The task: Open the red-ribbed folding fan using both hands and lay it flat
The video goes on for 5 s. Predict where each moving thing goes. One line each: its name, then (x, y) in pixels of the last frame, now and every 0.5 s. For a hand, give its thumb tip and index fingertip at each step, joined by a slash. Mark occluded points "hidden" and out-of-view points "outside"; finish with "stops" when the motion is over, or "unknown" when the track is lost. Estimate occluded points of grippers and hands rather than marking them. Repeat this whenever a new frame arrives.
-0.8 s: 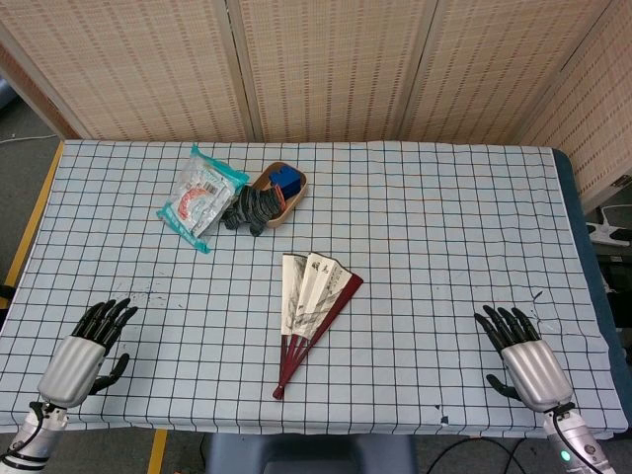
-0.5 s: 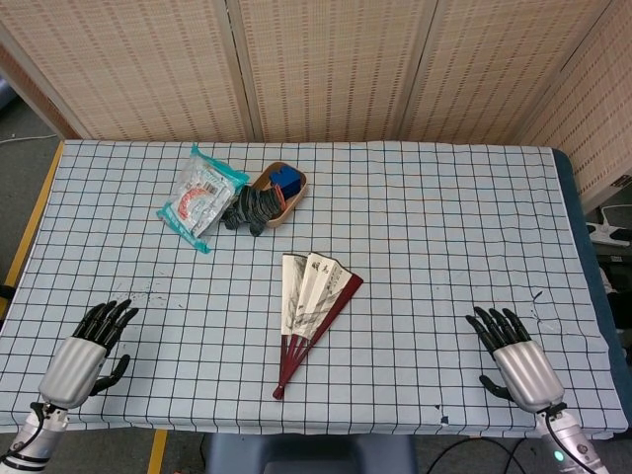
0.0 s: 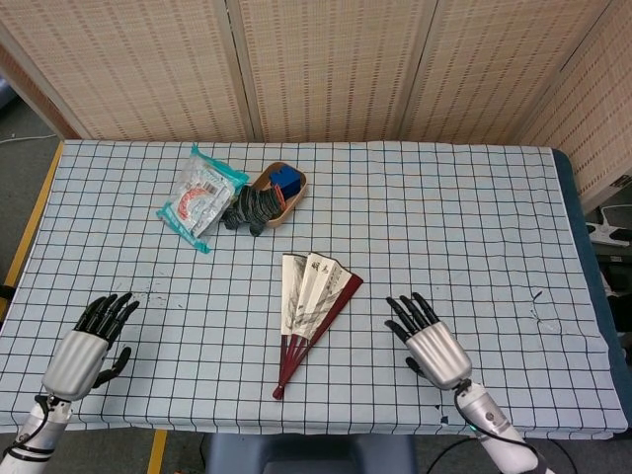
red-ribbed folding fan: (311, 308) (311, 308) (309, 308) (303, 306) (273, 305) (241, 307) (225, 309) (215, 310) (228, 304) (249, 289) (267, 278)
left hand: (128, 348)/(138, 302) (123, 342)/(133, 297) (120, 338)/(128, 293) (123, 340)/(132, 296) (147, 349)/(156, 332) (185, 343)/(189, 302) (205, 335)/(206, 291) (215, 328)/(213, 294) (205, 327)/(202, 308) (187, 328)/(193, 304) (175, 314)/(179, 294)
right hand: (407, 359)/(386, 322) (351, 338)/(340, 313) (316, 325)/(309, 308) (307, 320)/(301, 305) (283, 303)/(279, 293) (258, 298)/(255, 290) (245, 298)/(242, 289) (239, 296)/(236, 287) (253, 290)/(250, 281) (281, 286)/(277, 276) (317, 290)/(312, 280)

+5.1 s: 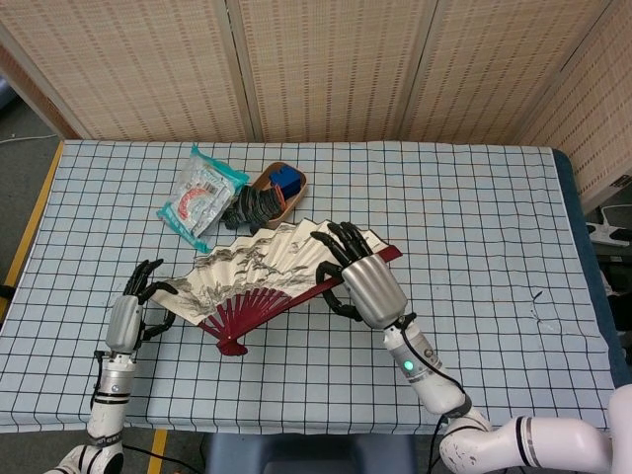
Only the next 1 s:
red-ribbed folding fan: (271, 276) (291, 271) (319, 276)
left hand: (173, 310)/(177, 292) (164, 304)/(169, 288) (160, 300)/(165, 286)
right hand: (325, 291)/(319, 281) (355, 294)/(350, 284) (382, 300)/(375, 289)

